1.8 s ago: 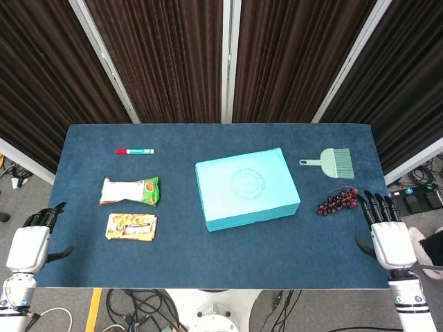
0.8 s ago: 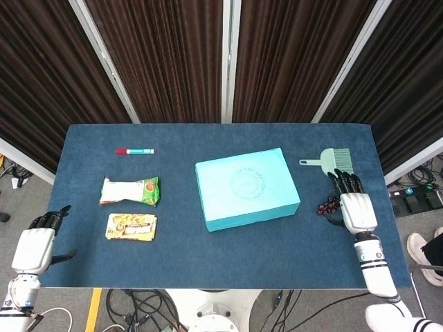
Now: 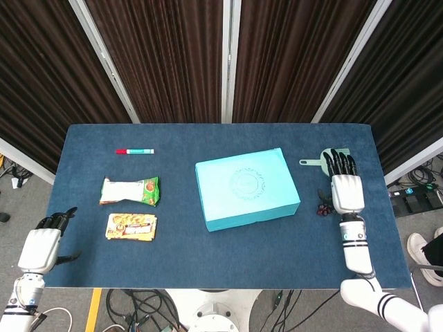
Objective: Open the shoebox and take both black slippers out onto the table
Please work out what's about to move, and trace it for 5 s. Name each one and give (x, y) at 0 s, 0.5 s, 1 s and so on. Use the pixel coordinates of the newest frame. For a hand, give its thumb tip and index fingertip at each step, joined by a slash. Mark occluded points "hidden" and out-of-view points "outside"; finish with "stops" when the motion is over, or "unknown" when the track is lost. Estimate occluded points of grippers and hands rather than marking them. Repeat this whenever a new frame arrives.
turquoise shoebox: (247, 189) (247, 189) (241, 190) (236, 191) (235, 192) (235, 192) (234, 192) (233, 191) (231, 190) (232, 189) (237, 183)
left robot hand: (80, 254)/(78, 207) (80, 253)/(77, 207) (81, 253)/(78, 207) (83, 254)/(80, 208) (84, 255)/(82, 208) (84, 255)/(83, 208) (86, 255)/(84, 209) (88, 255)/(87, 210) (89, 255)/(87, 210) stops
right robot hand: (318, 189)/(324, 152) (300, 183)/(302, 148) (287, 198)/(287, 157) (283, 208)/(278, 168) (283, 207)/(274, 172) (281, 205)/(270, 174) (279, 205)/(265, 175) (279, 205)/(264, 175) (279, 206)/(265, 175) (281, 205)/(273, 174) (289, 201)/(290, 170)

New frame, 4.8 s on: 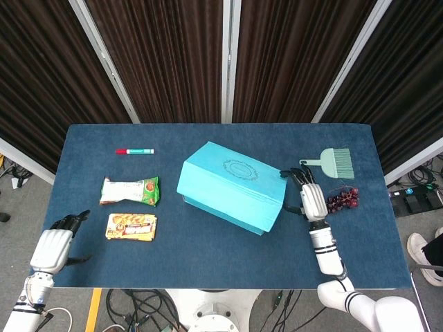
turquoise shoebox: (233, 188) (244, 176) (251, 162) (258, 161) (255, 172) stops
right robot hand: (283, 206)/(280, 173) (299, 194)/(305, 166) (296, 168)/(309, 158) (312, 163)/(328, 149) (361, 168)/(401, 140) (293, 165)/(316, 130) (258, 195)/(248, 157) (231, 197)/(216, 167) (220, 193)/(205, 164) (214, 192)/(203, 163) (212, 193)/(202, 165)

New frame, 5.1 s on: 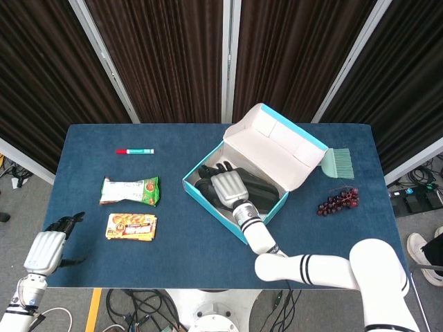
black slipper: (234, 196) (234, 196) (233, 194) (233, 192) (227, 179) (207, 171) (170, 182) (156, 196) (162, 206) (169, 202) (172, 198)
right robot hand: (212, 194)/(202, 166) (211, 194)/(201, 167) (211, 194)/(201, 165) (214, 191)/(203, 163) (218, 177)/(205, 151) (206, 169)/(189, 143) (174, 180)/(153, 154) (161, 194)/(140, 168) (164, 203)/(144, 178) (170, 195)/(152, 161) (199, 192)/(185, 153)

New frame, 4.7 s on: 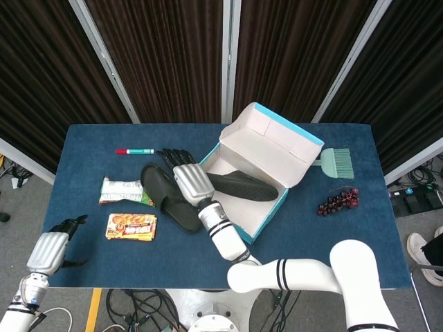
left robot hand: (89, 259)/(87, 216) (93, 259)/(93, 216) (95, 260)/(97, 218) (94, 262)/(96, 220) stops
right robot hand: (173, 188)/(156, 151) (216, 195)/(204, 154) (243, 202)/(235, 160) (239, 204)/(231, 164) (227, 200)/(220, 163) (221, 195)/(216, 162) (216, 192)/(210, 161) (214, 191)/(209, 163) (215, 191)/(209, 166) (216, 186)/(210, 161) (221, 179)/(214, 153)

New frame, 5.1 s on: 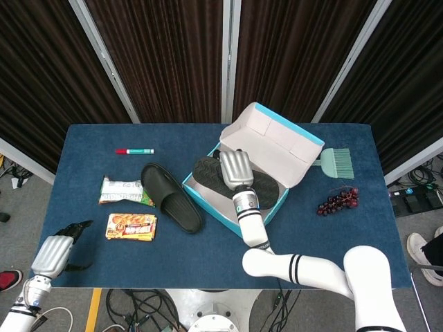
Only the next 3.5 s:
black slipper: (236, 183) (239, 175) (271, 178) (309, 194) (320, 208) (320, 211) (319, 216) (318, 216)
left robot hand: (92, 263)/(93, 221) (94, 260)/(96, 218) (95, 256)/(97, 214) (95, 251)/(96, 207) (92, 243)/(90, 197) (91, 242)/(90, 197) (91, 241)/(89, 196) (91, 236)/(88, 192)
right robot hand: (222, 177)/(215, 151) (227, 169)/(218, 142) (261, 172)/(251, 143) (300, 188)/(290, 160) (314, 201)/(305, 176) (318, 203)/(309, 179) (314, 202)/(315, 161) (307, 186)/(316, 142)

